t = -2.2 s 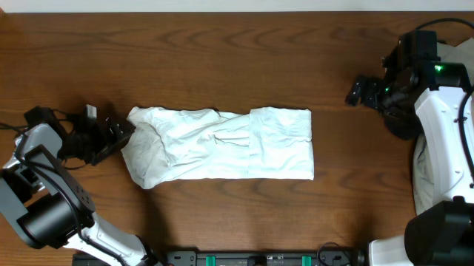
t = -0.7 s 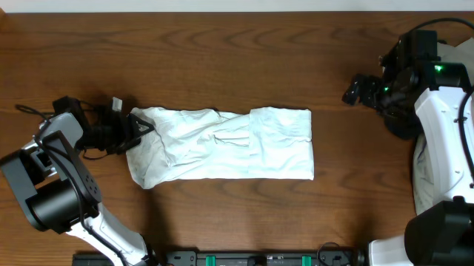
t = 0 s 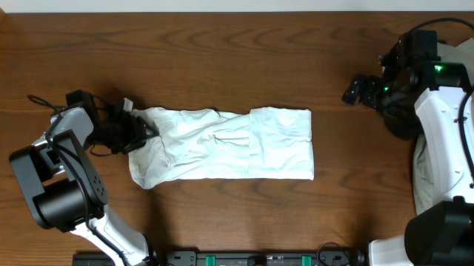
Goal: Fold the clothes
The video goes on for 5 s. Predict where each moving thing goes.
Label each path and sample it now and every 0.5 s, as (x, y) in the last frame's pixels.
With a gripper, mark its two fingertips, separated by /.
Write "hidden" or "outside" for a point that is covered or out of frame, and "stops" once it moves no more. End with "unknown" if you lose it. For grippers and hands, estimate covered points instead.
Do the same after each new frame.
white shirt with black lettering: (221, 145) (217, 145) (202, 145) (182, 145) (184, 143) (199, 143) (213, 143) (219, 144) (223, 145) stops
robot's left gripper: (147, 141)/(158, 134) (150, 140)/(150, 140) (126, 143)/(127, 143) (97, 130)/(98, 129) (121, 119)/(121, 119) (150, 109)/(151, 109) (190, 114)/(191, 114) (226, 132)/(227, 132) (238, 140)/(239, 140) (237, 138)/(245, 138) (188, 134)/(223, 131)
robot's right gripper: (344, 97)/(379, 110) (344, 97)/(379, 110) (344, 98)/(379, 111) (344, 100)/(379, 113) (344, 100)/(379, 113) (344, 100)/(379, 113) (343, 101)/(378, 114) (342, 102)/(377, 115) (340, 100)/(374, 114) (336, 97)/(368, 110) (301, 97)/(335, 104)

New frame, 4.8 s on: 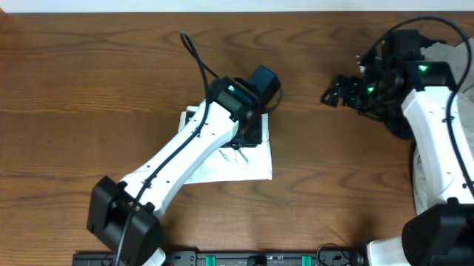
white shirt with black lettering: (224, 146) (224, 146) (224, 146) (224, 146) (224, 146) (225, 145) (229, 140) (235, 135) stops
robot's left gripper: (230, 138)/(244, 138) (148, 137)/(187, 127) (93, 148)/(124, 120) (121, 168)/(150, 145) (128, 165)/(157, 144) (129, 166)/(159, 146) (145, 161)/(178, 146) (148, 159)/(180, 146) (131, 161)/(163, 144) stops
robot's right gripper: (320, 99)/(353, 109) (273, 88)/(303, 93) (221, 132)/(247, 130) (223, 124)/(236, 123) (230, 125)/(247, 124) (240, 121)/(240, 121) (253, 100)/(257, 100) (260, 101)/(293, 97) (220, 135)/(249, 118) (225, 143)/(240, 127) (233, 137)/(233, 137)

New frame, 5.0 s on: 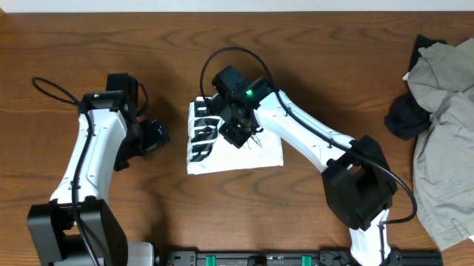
robot's right gripper: (233, 137)/(233, 137) (248, 143)/(248, 143) (263, 157)/(275, 148) (236, 138)/(261, 125) (220, 134)/(244, 123) (238, 119)/(245, 118) (242, 113)/(249, 112) (271, 100)/(286, 102) (258, 97)/(274, 98) (215, 123)/(232, 118) (231, 116)/(248, 114)

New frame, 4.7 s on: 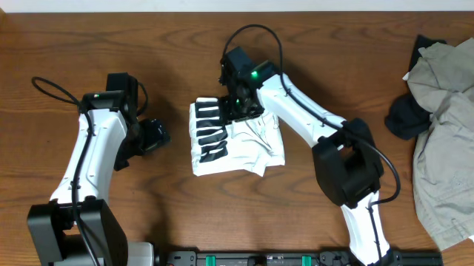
robot's left gripper: (130, 161)/(162, 143) (130, 161)/(162, 143) (139, 157)/(171, 140) (161, 151)/(193, 138) (192, 146)/(194, 146) (206, 149)/(207, 149) (210, 153)/(211, 153) (210, 161)/(210, 161) (201, 164)/(202, 164) (192, 167)/(193, 166) (205, 139)/(206, 139)
robot's right gripper: (222, 120)/(238, 116) (235, 116)/(251, 114) (239, 139)/(240, 139) (247, 155)/(247, 155) (261, 148)/(261, 148) (255, 144)/(255, 144) (242, 146)/(242, 146) (248, 150)/(248, 150) (257, 156)/(257, 156) (264, 155)/(264, 155) (259, 152)/(259, 152)

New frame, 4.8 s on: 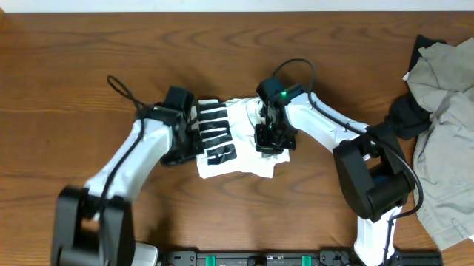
white shirt with black lettering: (240, 137) (236, 138) (232, 140) (228, 141) (224, 141) (223, 141) (223, 141) (223, 142) (218, 140) (213, 138) (213, 138)
robot's left gripper: (193, 153)/(194, 152) (216, 149)/(217, 149) (207, 166)/(207, 166) (188, 162)/(189, 162) (178, 136)/(180, 135) (190, 106)/(192, 105) (209, 99)/(211, 99) (205, 108)/(207, 108) (193, 105)/(195, 105) (162, 84)/(180, 79) (181, 135)/(182, 135)
robot's right gripper: (263, 155)/(263, 155) (258, 152)/(258, 152) (261, 152)/(261, 152) (271, 150)/(271, 150) (261, 118)/(263, 119) (239, 98)/(239, 98) (239, 108)/(239, 108) (256, 115)/(256, 115) (277, 111)/(277, 111) (287, 96)/(287, 96) (223, 110)/(223, 110)

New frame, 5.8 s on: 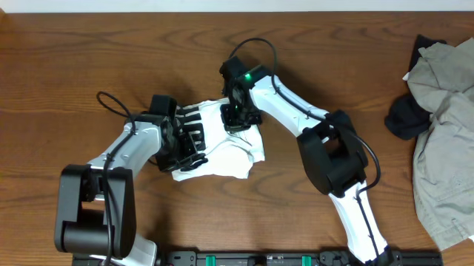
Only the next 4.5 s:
robot's left gripper: (190, 161)/(190, 161) (177, 160)/(178, 159) (172, 147)/(177, 144) (160, 152)/(189, 136) stops
robot's right gripper: (233, 130)/(233, 130) (242, 127)/(242, 127) (242, 116)/(243, 116) (215, 124)/(226, 122) (222, 130)/(231, 128) (221, 130)/(228, 129) (220, 130)/(223, 129) (225, 128)/(225, 128) (232, 121)/(232, 121) (235, 117)/(241, 116)

